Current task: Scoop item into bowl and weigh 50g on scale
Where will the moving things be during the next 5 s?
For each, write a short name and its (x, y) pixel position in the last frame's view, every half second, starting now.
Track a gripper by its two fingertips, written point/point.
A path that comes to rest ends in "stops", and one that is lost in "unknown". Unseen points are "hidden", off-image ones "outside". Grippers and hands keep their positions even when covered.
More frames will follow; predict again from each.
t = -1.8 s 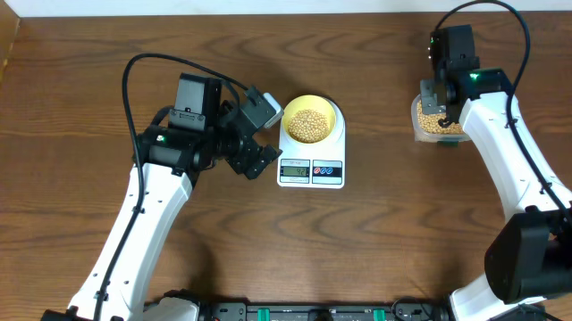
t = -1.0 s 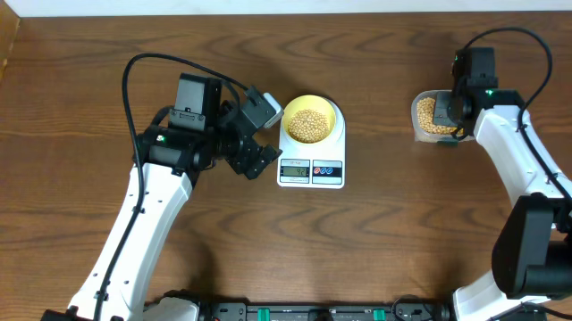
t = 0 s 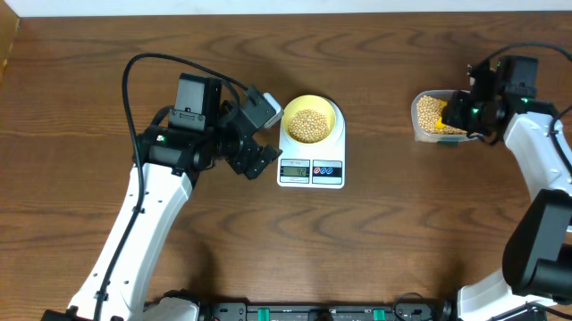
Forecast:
yellow scoop: (444, 116) (454, 115) (458, 116) (461, 117) (467, 111) (468, 106) (464, 101) (440, 95) (403, 82) (373, 78) (348, 80)
robot's right gripper: (445, 113)/(445, 113) (459, 113)/(459, 113) (467, 116)/(467, 116) (473, 118)/(473, 118) (483, 114)/(483, 114) (484, 110)/(484, 110) (482, 106)/(482, 106) (458, 100)/(458, 100) (420, 81)/(420, 81) (379, 79)/(379, 79) (356, 80)/(356, 80)

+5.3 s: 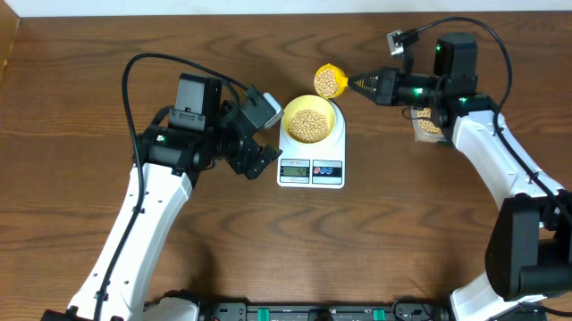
yellow scoop: (333, 81) (330, 83) (329, 88) stops

